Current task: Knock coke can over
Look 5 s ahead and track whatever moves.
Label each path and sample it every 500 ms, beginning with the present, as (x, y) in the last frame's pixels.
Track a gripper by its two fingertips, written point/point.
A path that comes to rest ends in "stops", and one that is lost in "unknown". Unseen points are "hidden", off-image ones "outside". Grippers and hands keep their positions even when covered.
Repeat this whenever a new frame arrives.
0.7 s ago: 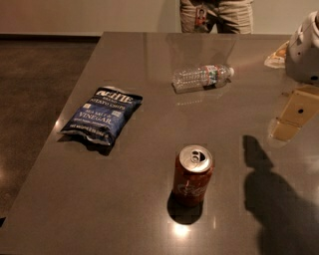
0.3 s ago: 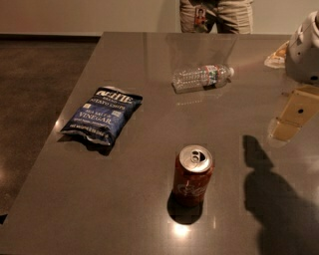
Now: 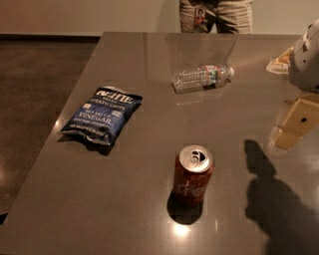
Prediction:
red coke can: (193, 176) (193, 176) (193, 176) (193, 176) (193, 176) (193, 176) (193, 176) (198, 161) (204, 147) (215, 132) (225, 123)
robot gripper: (267, 68)/(274, 152) (261, 91)/(265, 182) (244, 107)/(243, 200) (224, 118)/(218, 211) (212, 122)/(200, 215) (202, 127)/(189, 212) (188, 137)/(177, 197) (192, 131)/(183, 177) (195, 126)/(188, 156) (205, 112)/(199, 140) (211, 107)/(210, 132)

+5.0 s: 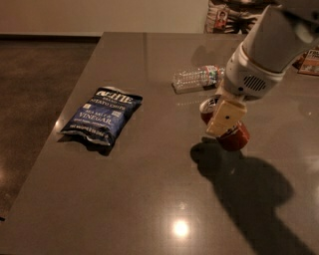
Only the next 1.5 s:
robot gripper: (211, 107)/(210, 132) (213, 108)/(213, 134) (215, 110)/(215, 135) (216, 111)/(217, 135)

